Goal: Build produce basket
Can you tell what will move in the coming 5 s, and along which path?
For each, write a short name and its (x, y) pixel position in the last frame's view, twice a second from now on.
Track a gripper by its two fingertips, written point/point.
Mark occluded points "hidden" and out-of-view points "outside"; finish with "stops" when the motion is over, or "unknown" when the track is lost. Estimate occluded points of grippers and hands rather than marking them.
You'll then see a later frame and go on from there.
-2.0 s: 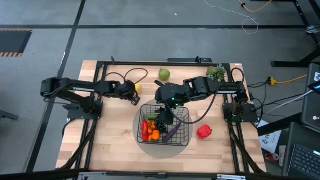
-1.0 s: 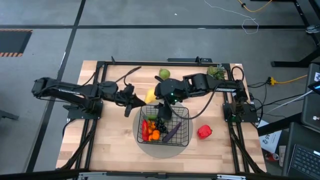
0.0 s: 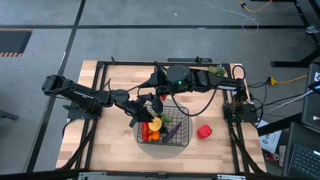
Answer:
yellow pear: (155, 123) (149, 133) stops
green pear: (164, 75) hidden hidden (164, 75) (164, 75) (164, 75) (164, 75) (163, 75) (158, 79) (153, 83) (153, 83)
robot's left gripper: (154, 119)/(153, 121) (153, 113)/(152, 116) (144, 105)/(144, 108) (142, 98)/(142, 102) (142, 95)/(142, 98) (142, 95)/(142, 98) (141, 89)/(142, 92) (140, 83)/(141, 86) stops
robot's right gripper: (138, 96)/(139, 87) (143, 98)/(144, 89) (170, 87)/(175, 82) (175, 92)/(182, 87) (175, 90)/(181, 85) (180, 69)/(187, 66) (167, 66)/(172, 65) (165, 68)/(171, 67) (154, 81)/(158, 79) (154, 77)/(158, 76) (157, 79)/(162, 78)

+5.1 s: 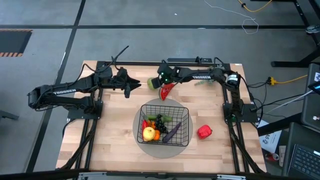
green pear: (153, 83) (151, 84) (150, 84) (148, 90) (146, 93) (146, 92) (144, 95) (145, 92) (143, 91) (142, 91) (140, 91)
robot's right gripper: (156, 81)/(161, 80) (145, 88)/(149, 86) (150, 78)/(155, 77) (154, 84)/(159, 83) (148, 90)/(152, 88) (144, 84)/(148, 80) (151, 94)/(154, 90) (149, 99)/(151, 94) (148, 96)/(150, 91) (147, 97)/(149, 93) (145, 88)/(148, 84)

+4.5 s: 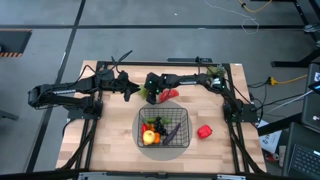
green pear: (142, 91) (140, 91) (139, 91) (139, 91) (139, 91) (140, 91) (140, 88) (144, 88) (151, 96) (162, 110) (162, 124)
robot's left gripper: (140, 86)/(141, 89) (139, 87)/(140, 89) (129, 95)/(131, 97) (132, 98)/(135, 101) (135, 98)/(138, 101) (136, 98)/(139, 101) (137, 98)/(137, 98) (141, 94)/(141, 94) (147, 106)/(147, 106) (156, 121)/(156, 121) (161, 122)/(160, 124)
robot's right gripper: (147, 97)/(149, 93) (145, 88)/(148, 84) (147, 70)/(151, 66) (152, 63)/(155, 58) (168, 70)/(170, 62) (174, 73)/(175, 64) (174, 76)/(176, 67) (175, 77)/(176, 68) (174, 73)/(176, 64) (171, 74)/(173, 66) (172, 77)/(174, 69)

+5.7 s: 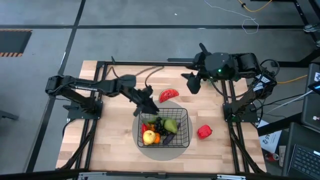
red bell pepper: (204, 132) (204, 132) (204, 132) (204, 132) (204, 132) (204, 132) (202, 123) (200, 108) (200, 103) stops
robot's left gripper: (159, 112)/(158, 114) (156, 108)/(155, 111) (155, 105)/(154, 107) (154, 103)/(154, 105) (155, 98)/(155, 101) (156, 97)/(155, 99) (155, 97)/(155, 99) (156, 97)/(155, 100) (155, 97)/(155, 100) (154, 98)/(154, 101) (147, 103)/(148, 105)
robot's right gripper: (181, 75)/(185, 69) (189, 76)/(196, 72) (198, 70)/(204, 66) (209, 91)/(215, 90) (218, 125)/(225, 125) (208, 138)/(215, 137) (204, 139)/(210, 139) (193, 112)/(198, 115) (183, 113)/(187, 114) (190, 105)/(196, 105) (188, 116)/(193, 115)

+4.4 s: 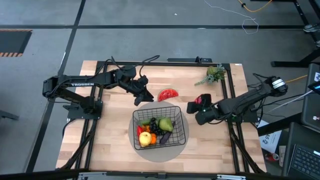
red bell pepper: (200, 102) (200, 103) (200, 104) (199, 104) (199, 103) (199, 103) (199, 103) (199, 102) (198, 100) (197, 99) (195, 92)
robot's left gripper: (154, 98)/(154, 100) (151, 100)/(152, 102) (123, 110)/(124, 113) (128, 119)/(129, 123) (136, 114)/(136, 118) (136, 104)/(138, 107) stops
robot's right gripper: (188, 104)/(193, 104) (187, 116)/(192, 115) (189, 116)/(194, 115) (188, 110)/(194, 109) (186, 110)/(192, 110) (195, 107)/(202, 107) (206, 112)/(213, 111) (204, 111)/(210, 110) (198, 108)/(203, 106) (198, 106)/(201, 105) (200, 104)/(201, 104)

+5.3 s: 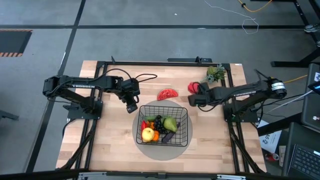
red bell pepper: (194, 88) (173, 89) (170, 98) (167, 106) (164, 114) stops
robot's right gripper: (199, 95)/(200, 95) (179, 93)/(179, 93) (178, 110)/(178, 109) (177, 110)/(178, 108) (175, 108)/(176, 104) (174, 90)/(176, 86) (170, 89)/(174, 84) (168, 91)/(171, 86) (168, 96)/(170, 92) (168, 94)/(170, 93) (171, 81)/(173, 78)

